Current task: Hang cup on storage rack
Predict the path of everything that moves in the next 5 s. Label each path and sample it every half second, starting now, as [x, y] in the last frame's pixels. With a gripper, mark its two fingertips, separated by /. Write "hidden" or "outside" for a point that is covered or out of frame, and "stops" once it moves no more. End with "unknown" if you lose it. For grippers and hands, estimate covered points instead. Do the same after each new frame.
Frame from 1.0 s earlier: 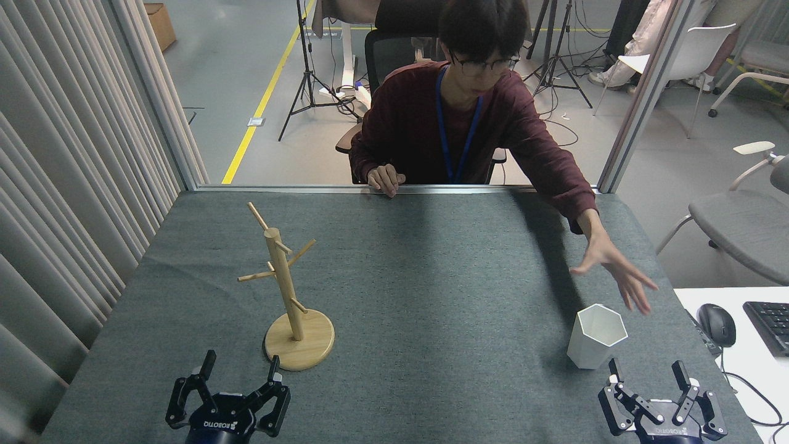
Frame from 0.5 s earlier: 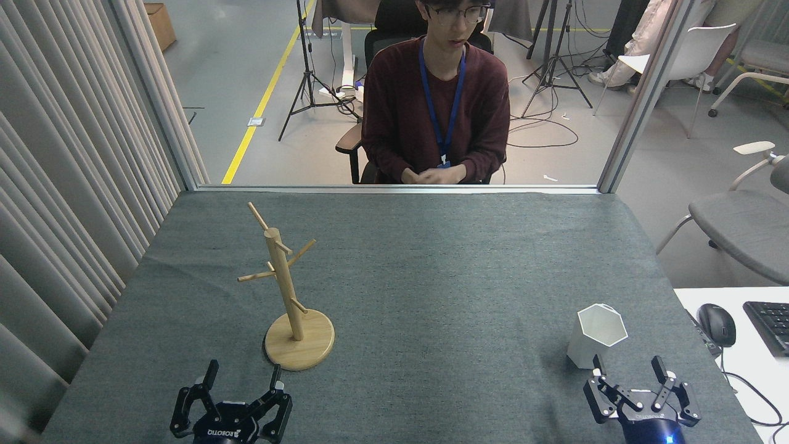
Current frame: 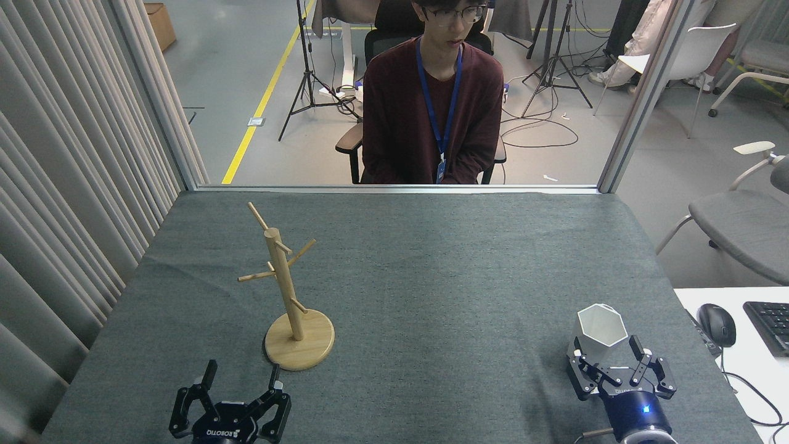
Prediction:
white hexagonal cup: [597, 335] [597, 335] [582, 302] [510, 313] [444, 351] [420, 365] [408, 379] [405, 375] [347, 350] [240, 322] [238, 291]
robot's left gripper: [219, 361]/[277, 363] [218, 361]/[276, 363] [265, 362]/[321, 372] [373, 386]/[422, 417] [385, 376]/[435, 408] [387, 366]/[437, 398] [407, 361]/[424, 372] [407, 357]/[424, 368] [356, 340]/[374, 348] [227, 310]/[247, 312] [224, 278]/[242, 282]
robot's right gripper: [628, 337]/[578, 340] [624, 324]/[576, 326] [615, 299]/[582, 299] [504, 310]/[469, 323] [457, 333]/[421, 348] [424, 349]/[387, 367] [419, 363]/[378, 383] [435, 347]/[374, 378] [573, 326]/[520, 321] [579, 338]/[524, 338] [579, 338]/[524, 340]

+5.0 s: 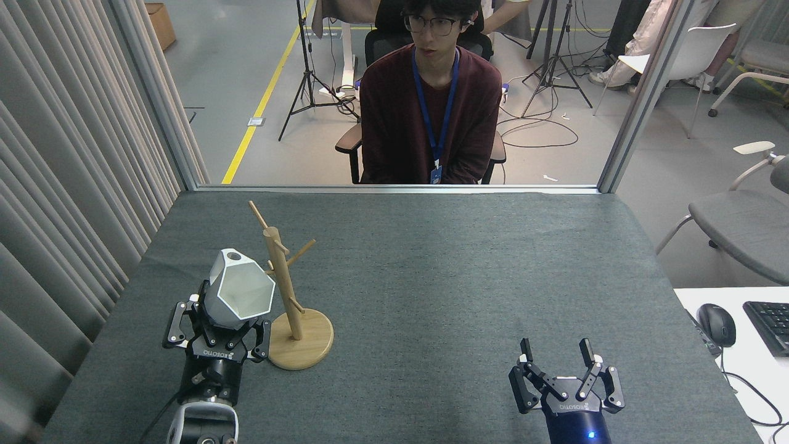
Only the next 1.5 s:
white hexagonal cup: [238, 290] [255, 300] [259, 299] [264, 303]
robot's left gripper: [224, 278]/[242, 282] [222, 289]/[274, 304] [231, 312]/[282, 328] [198, 348]/[255, 351]
robot's right gripper: [579, 338]/[524, 340] [579, 337]/[524, 339] [583, 338]/[529, 339] [600, 343]/[544, 347]

